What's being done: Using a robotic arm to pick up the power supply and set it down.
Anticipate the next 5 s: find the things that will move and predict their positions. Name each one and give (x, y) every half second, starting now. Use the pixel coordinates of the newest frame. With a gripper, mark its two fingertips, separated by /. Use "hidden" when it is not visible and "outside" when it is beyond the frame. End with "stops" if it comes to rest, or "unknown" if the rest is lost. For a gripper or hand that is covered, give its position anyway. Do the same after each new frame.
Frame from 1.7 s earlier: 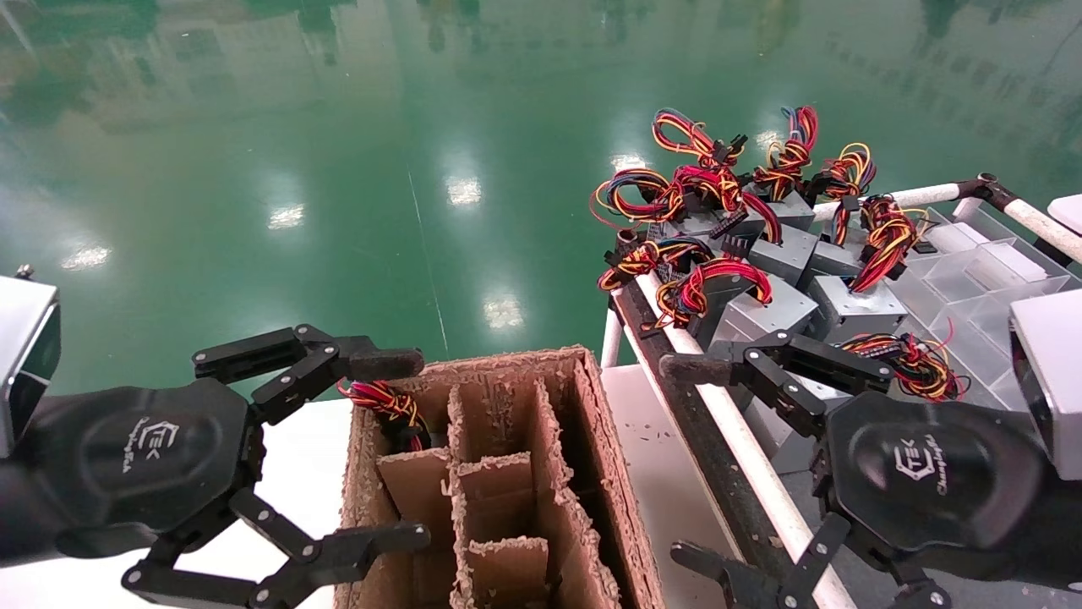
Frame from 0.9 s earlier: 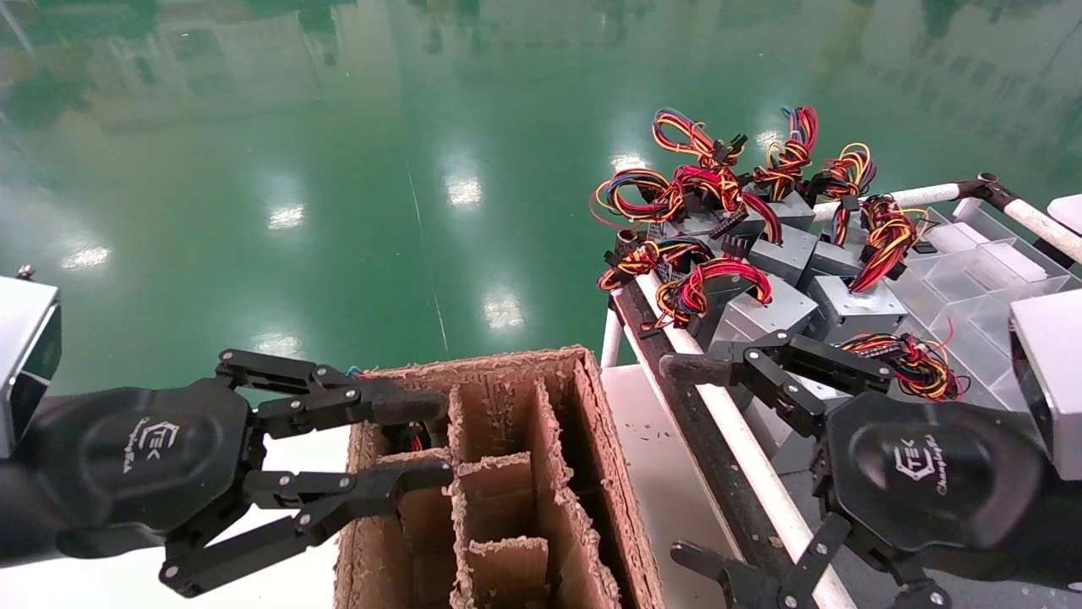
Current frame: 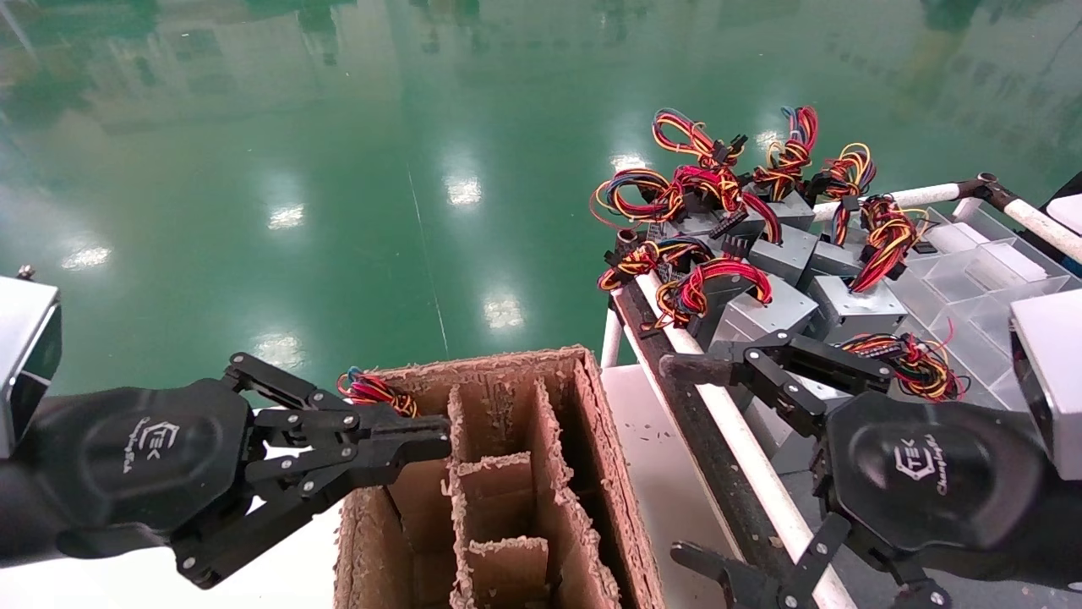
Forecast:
robot's left gripper: (450, 444)/(450, 434) (448, 461)/(448, 419) (436, 501)/(437, 386) (417, 537)/(421, 363) (410, 546)/(416, 357) stops
robot's right gripper: (658, 540)/(669, 394) (637, 472)/(660, 365) (540, 444)/(562, 355) (507, 445)/(526, 359) (465, 418)/(491, 345) (414, 382)/(450, 316) (393, 378)/(431, 312) (355, 377)/(402, 314) (325, 351)/(385, 300) (295, 406)/(358, 350) (309, 421)/(367, 366)

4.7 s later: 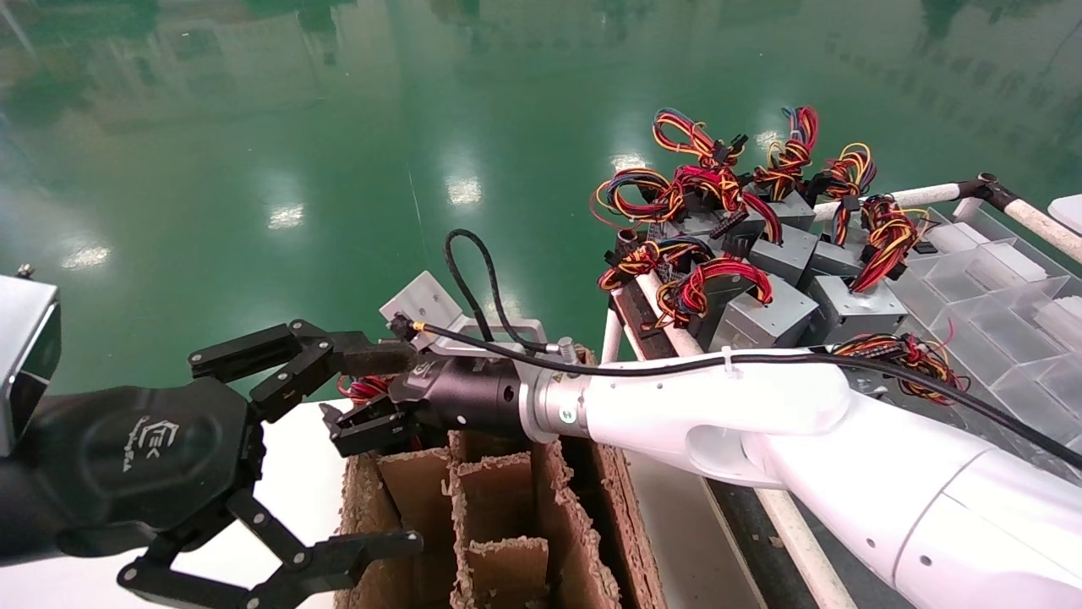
gray power supply with colored cables: (411, 443) (409, 444) (408, 445) (407, 445) (408, 441) (409, 428) (410, 398) (425, 335) (461, 232) (687, 78) (998, 120)
cardboard box with dividers: (492, 494) (491, 495) (489, 495) (489, 496) (487, 496) (480, 492) (470, 483) stops
robot's right gripper: (301, 418)/(362, 361) (316, 422)/(370, 370) (336, 413)/(370, 380) (358, 403)/(369, 392) (371, 386)/(374, 383) (369, 355)/(372, 353) (362, 315)/(365, 312) (337, 224)/(340, 221) (396, 44)/(399, 41) outside outside

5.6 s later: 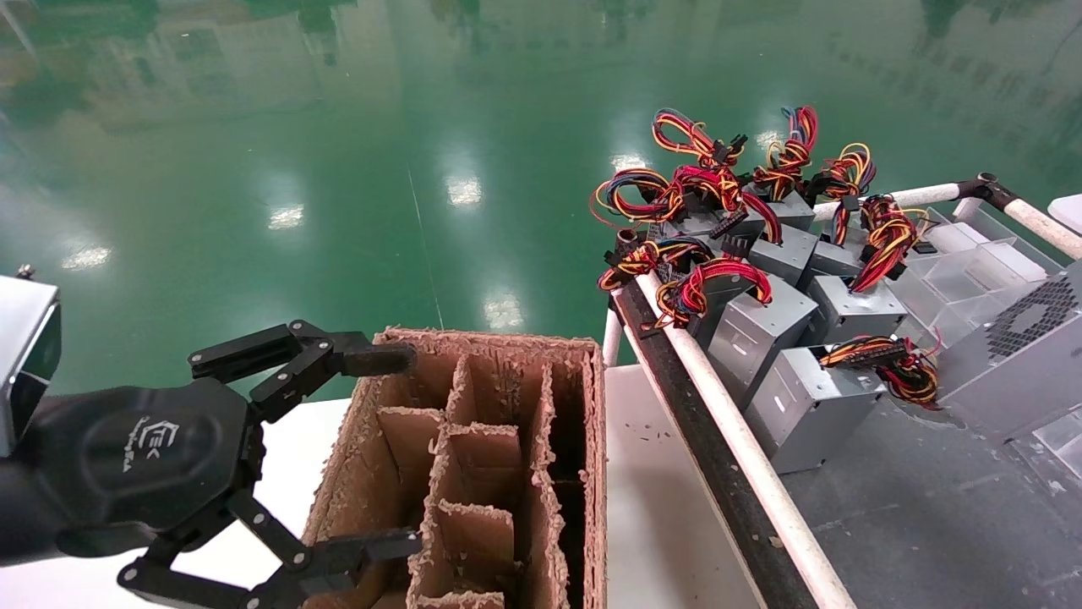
gray power supply with colored cables: (1019, 355) (1048, 347) (964, 315) (940, 289) (929, 288) (924, 291) stops
robot's right gripper: outside outside (1068, 139)/(1073, 137) (974, 141)/(978, 139) (936, 149)/(939, 147) (915, 161)/(921, 158) (903, 174)/(926, 161) (909, 93)/(967, 53) (826, 112)/(885, 57) (735, 201)/(774, 136) (677, 327)/(701, 231)

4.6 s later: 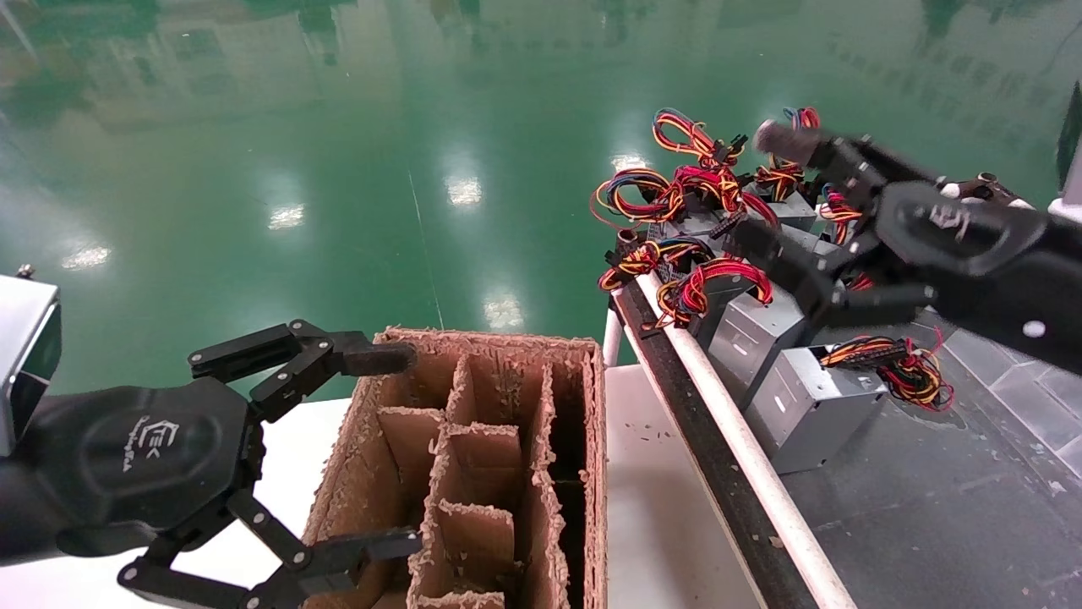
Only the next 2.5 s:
robot's right gripper: (721, 222)/(757, 152) (670, 359)/(691, 254) (651, 525)/(661, 378) (653, 571)/(662, 414) (653, 559)/(661, 405) (652, 556)/(661, 402)

